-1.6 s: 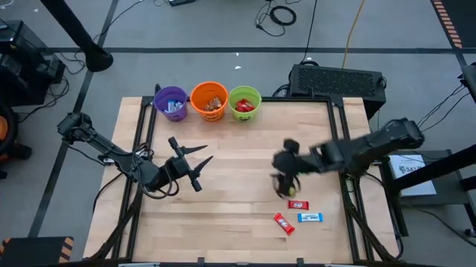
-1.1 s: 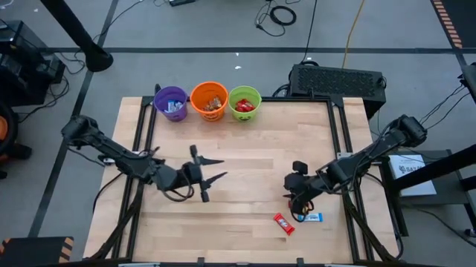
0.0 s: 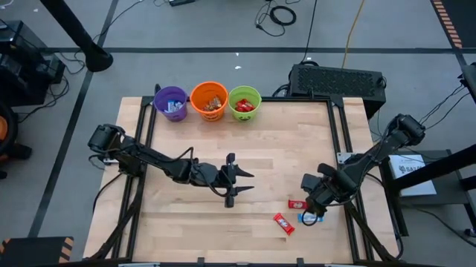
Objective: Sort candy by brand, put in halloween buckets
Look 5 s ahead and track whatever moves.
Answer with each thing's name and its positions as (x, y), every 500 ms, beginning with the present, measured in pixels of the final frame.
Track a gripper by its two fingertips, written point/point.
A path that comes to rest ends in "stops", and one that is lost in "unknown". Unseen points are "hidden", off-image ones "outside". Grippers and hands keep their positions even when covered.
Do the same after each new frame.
red candy bar: (298, 205) (278, 199) (257, 193) (238, 187) (227, 182) (229, 185) (229, 185) (228, 186) (229, 186) (230, 186) (235, 184)
robot's left gripper: (254, 176)/(254, 187) (251, 178)/(251, 188) (250, 183)/(249, 193) (249, 183)/(249, 193) (218, 179)/(219, 188) (220, 168)/(220, 176) (221, 169)/(221, 177) (220, 170)/(221, 178) (222, 174)/(224, 183) (224, 187)/(226, 196) (225, 187)/(228, 195)
robot's right gripper: (311, 193)/(312, 191) (314, 199)/(314, 199) (306, 207)/(306, 207) (291, 205)/(291, 205) (265, 197)/(265, 197) (238, 192)/(238, 189) (235, 193)/(234, 187) (233, 191)/(233, 191) stops

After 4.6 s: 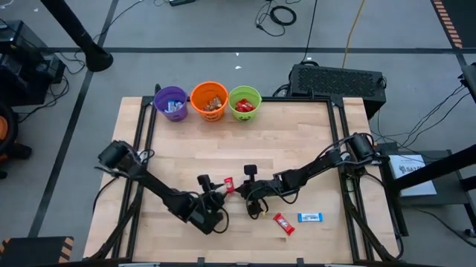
red candy bar: (230, 186) (237, 183) (236, 183) (236, 183) (236, 183) (236, 183) (236, 183) (236, 182) (238, 174) (239, 166) (244, 152)
robot's left gripper: (224, 185)/(227, 193) (226, 188)/(228, 196) (230, 189)/(231, 197) (231, 191)/(231, 196) (230, 191)/(230, 192) (230, 191)/(230, 192) (230, 192)/(230, 192) (230, 192)/(230, 193) (229, 193)/(229, 193) (220, 181)/(220, 182) (216, 165)/(217, 166)
robot's right gripper: (235, 189)/(235, 189) (236, 189)/(236, 189) (244, 172)/(244, 170) (242, 178)/(242, 173) (240, 178)/(240, 177) (242, 175)/(242, 175) (241, 175)/(241, 172) (240, 178)/(240, 176) (240, 174)/(240, 174) (240, 163)/(240, 163) (246, 143)/(246, 143)

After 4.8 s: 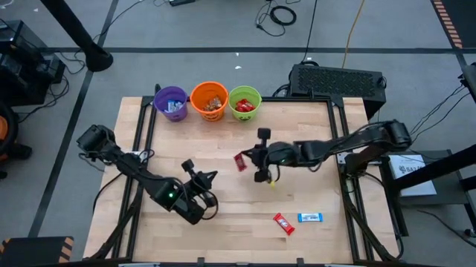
red candy bar: (240, 162) (250, 138) (253, 112) (247, 98) (242, 103) stops
red candy bar: (284, 224) (284, 224) (284, 224) (284, 224) (284, 224) (284, 224) (284, 224) (284, 224) (284, 224) (286, 221) (286, 192)
robot's left gripper: (217, 171)/(217, 172) (214, 154)/(214, 155) (213, 151)/(213, 152) (216, 150)/(217, 151) (217, 153)/(218, 154) (219, 155)/(219, 155) (220, 157)/(220, 158) (220, 159)/(220, 159) (221, 162)/(221, 162) stops
robot's right gripper: (242, 152)/(242, 152) (253, 128)/(253, 128) (257, 111)/(257, 111) (252, 80)/(252, 80) (247, 90)/(251, 84) (279, 161)/(280, 152) (292, 213)/(292, 205) (293, 235)/(291, 225) (291, 230)/(291, 227) (291, 221)/(291, 221) (286, 186)/(286, 186)

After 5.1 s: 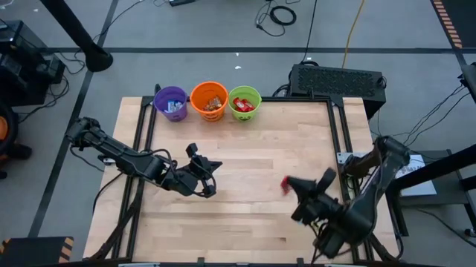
red candy bar: (286, 185) (292, 184) (281, 197) (273, 201) (269, 199) (257, 146) (245, 96) (243, 101) (244, 106) stops
robot's right gripper: (288, 177)/(288, 177) (292, 174)/(292, 173) (287, 193)/(287, 193) (282, 208)/(282, 208) (277, 215)/(277, 215) (258, 137)/(258, 137) (247, 87)/(247, 87) (248, 97)/(248, 95) (278, 130)/(279, 123) (308, 208)/(308, 202) (321, 222)/(321, 214)

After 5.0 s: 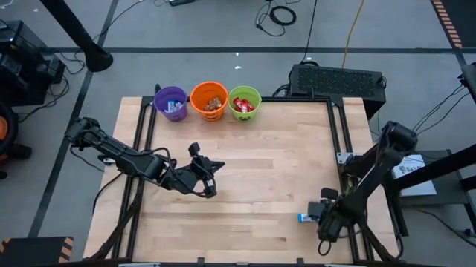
blue and white candy bar: (310, 217) (310, 217) (307, 218) (306, 218) (305, 218) (305, 212) (306, 210) (306, 209) (307, 209) (296, 200) (286, 206)
robot's left gripper: (224, 163)/(225, 163) (225, 165)/(225, 165) (225, 165)/(225, 165) (225, 165)/(225, 165) (225, 165)/(225, 165) (225, 165)/(225, 165) (224, 164)/(224, 165) (224, 164)/(224, 165) (224, 163)/(224, 164) (229, 164)/(230, 167) (240, 175)/(240, 186)
robot's right gripper: (321, 222)/(321, 214) (322, 224)/(322, 216) (321, 226)/(322, 219) (317, 233)/(320, 221) (315, 229)/(317, 223) (315, 224)/(315, 224) (310, 226)/(310, 219) (309, 221)/(308, 215) (311, 216)/(311, 216) (298, 212)/(298, 212) (296, 205)/(296, 205)

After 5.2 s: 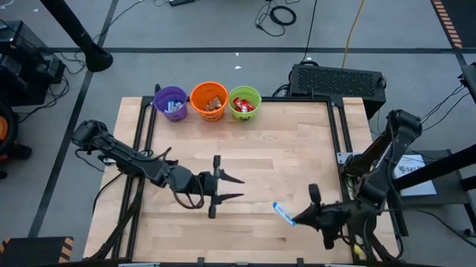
blue and white candy bar: (284, 214) (278, 221) (277, 222) (277, 221) (277, 222) (277, 222) (277, 221) (278, 219) (279, 215) (280, 206) (283, 184)
robot's left gripper: (244, 182)/(243, 194) (253, 203)/(250, 215) (269, 208)/(263, 226) (274, 209)/(269, 225) (272, 214)/(270, 219) (271, 217)/(270, 220) (272, 216)/(270, 219) (272, 215)/(271, 219) (273, 212)/(272, 215) (273, 206)/(272, 209) (275, 185)/(275, 188)
robot's right gripper: (293, 220)/(293, 220) (288, 228)/(288, 227) (286, 228)/(286, 228) (286, 227)/(286, 227) (286, 227)/(286, 227) (285, 226)/(285, 226) (285, 226)/(282, 218) (285, 225)/(282, 217) (287, 217)/(284, 202) (293, 212)/(289, 195) (294, 203)/(293, 187)

